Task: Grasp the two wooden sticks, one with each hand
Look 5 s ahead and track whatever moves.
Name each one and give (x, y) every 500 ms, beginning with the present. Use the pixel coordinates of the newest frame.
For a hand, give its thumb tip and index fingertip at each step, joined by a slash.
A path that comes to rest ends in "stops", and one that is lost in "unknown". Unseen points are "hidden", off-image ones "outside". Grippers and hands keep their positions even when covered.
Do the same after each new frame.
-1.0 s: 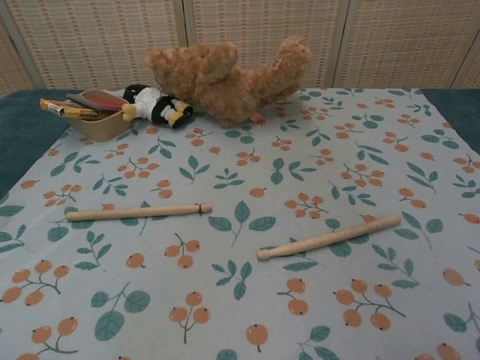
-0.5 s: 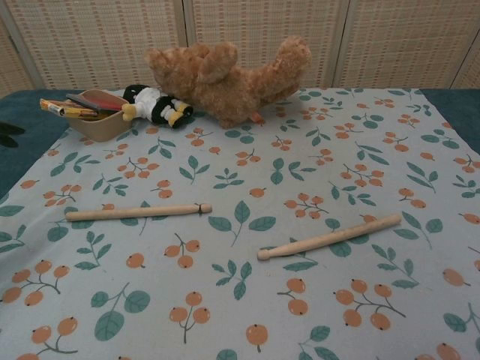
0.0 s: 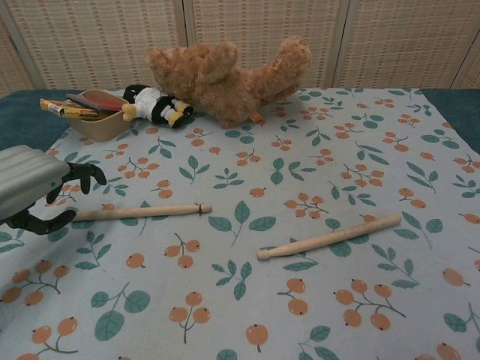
wooden drumstick with black band: (139, 212) (139, 212) (139, 212) (143, 211) (141, 201) (121, 187) (106, 176) (103, 177) (100, 178) stops
plain wooden drumstick: (330, 238) (330, 238) (330, 238) (330, 238) (330, 238) (330, 238) (330, 238) (332, 241) (332, 241) (335, 246) (334, 241)
left robot hand: (75, 214)/(85, 192) (92, 219)/(96, 203) (96, 225)/(97, 210) (102, 222)/(97, 211) (99, 216)/(92, 204) (79, 205)/(72, 194) (64, 197)/(58, 186) (62, 199)/(56, 187) (59, 199)/(53, 187) stops
right robot hand: outside outside outside outside outside (419, 227)/(380, 184) (393, 238)/(364, 203) (376, 243)/(357, 226) (373, 245)/(356, 231) (373, 245)/(360, 235) (376, 247)/(364, 234)

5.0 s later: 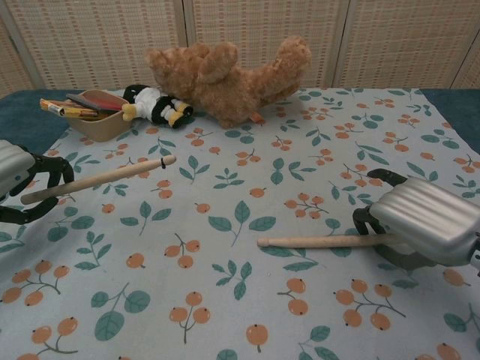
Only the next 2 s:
wooden drumstick with black band: (98, 179) (94, 169) (137, 153) (158, 150) (163, 151)
plain wooden drumstick: (334, 241) (325, 229) (263, 182) (251, 163) (264, 161)
left robot hand: (57, 200)/(51, 188) (53, 191)/(46, 180) (92, 183)/(87, 171) (109, 182)/(103, 170) (112, 182)/(106, 170)
right robot hand: (376, 247)/(364, 234) (366, 237)/(353, 223) (312, 204)/(304, 188) (298, 188)/(290, 171) (307, 185)/(299, 168)

